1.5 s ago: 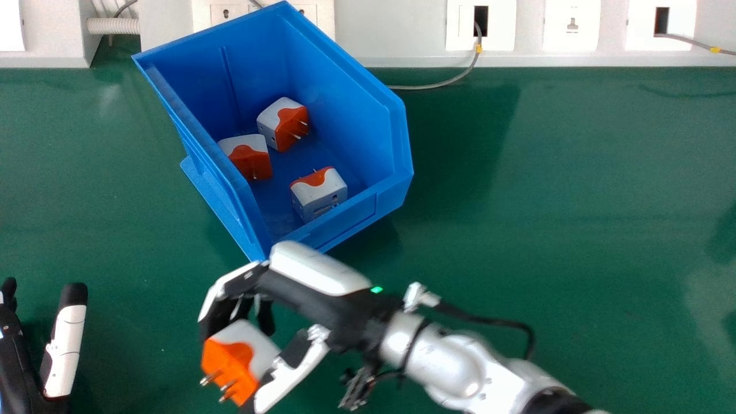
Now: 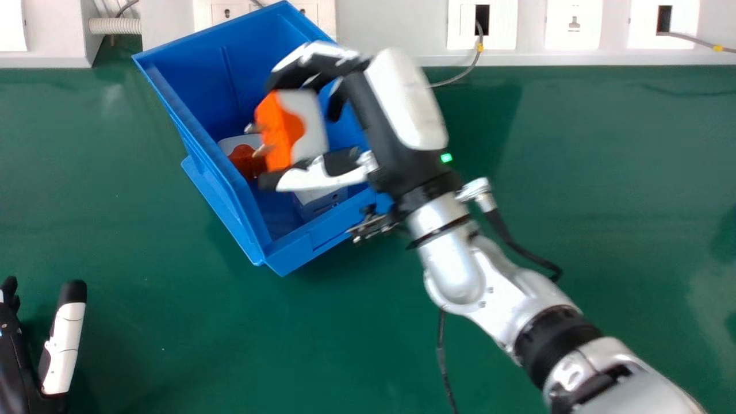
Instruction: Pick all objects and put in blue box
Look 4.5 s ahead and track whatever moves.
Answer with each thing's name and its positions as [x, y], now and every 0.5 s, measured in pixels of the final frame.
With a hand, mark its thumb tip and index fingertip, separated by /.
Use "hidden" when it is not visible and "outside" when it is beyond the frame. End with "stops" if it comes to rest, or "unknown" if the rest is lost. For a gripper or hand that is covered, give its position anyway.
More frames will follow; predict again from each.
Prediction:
white and orange plug adapter: [291, 129] [245, 163] [262, 136] [278, 109] [283, 124] [296, 140] [301, 152] [305, 154] stops
white and orange plug adapter: [319, 193] hidden hidden [304, 187] [304, 187] [304, 190] [254, 192] stops
left robot hand: [75, 283]/[10, 278] [69, 284]/[5, 281] [68, 284]/[5, 280] [67, 284]/[5, 279] [67, 284]/[5, 279] [67, 283]/[5, 279] [68, 283]/[6, 278] [58, 281]/[8, 278] [59, 287]/[16, 287] [63, 292]/[17, 291]
right robot hand: [260, 182]/[269, 86] [233, 217]/[212, 145] [246, 188]/[232, 110] [258, 159]/[253, 76] [269, 172]/[254, 94] [287, 186]/[263, 101] [281, 199]/[244, 34] [236, 168]/[248, 6] [277, 218]/[320, 27] [311, 260]/[378, 108]

